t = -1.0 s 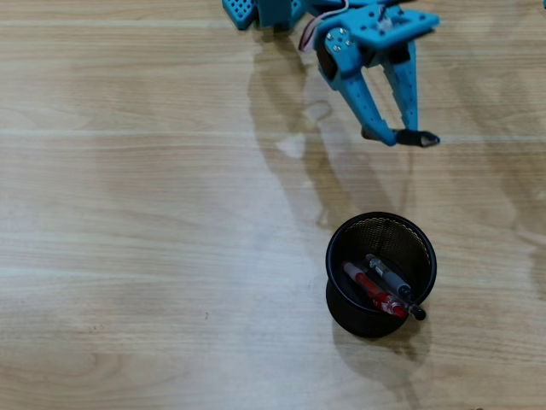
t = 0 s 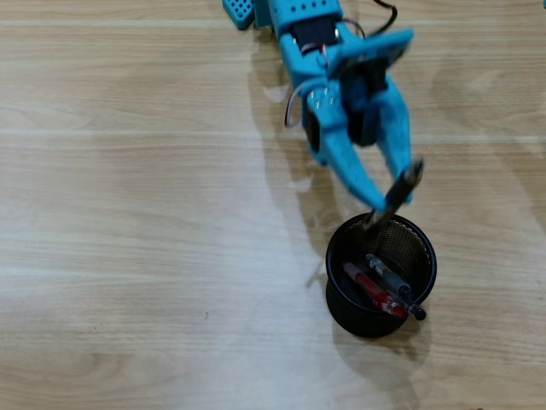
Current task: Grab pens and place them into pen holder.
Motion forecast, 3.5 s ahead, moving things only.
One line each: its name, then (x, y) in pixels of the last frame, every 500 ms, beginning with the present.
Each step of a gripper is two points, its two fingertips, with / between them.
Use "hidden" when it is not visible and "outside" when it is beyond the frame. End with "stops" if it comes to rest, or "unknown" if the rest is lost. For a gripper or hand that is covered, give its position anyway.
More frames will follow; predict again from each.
black pen: (393, 198) (380, 242) (370, 275) (366, 294) stops
gray pen: (389, 276) (389, 276) (399, 274) (405, 272) stops
clear pen with black tip: (392, 291) (392, 291) (400, 288) (404, 285) stops
blue gripper: (381, 208)/(406, 201) (365, 247)/(390, 236) (365, 247)/(386, 239) (340, 199)/(354, 199) (285, 133)/(293, 135) (272, 103)/(277, 105) (267, 99)/(270, 99) (261, 100)/(262, 98)

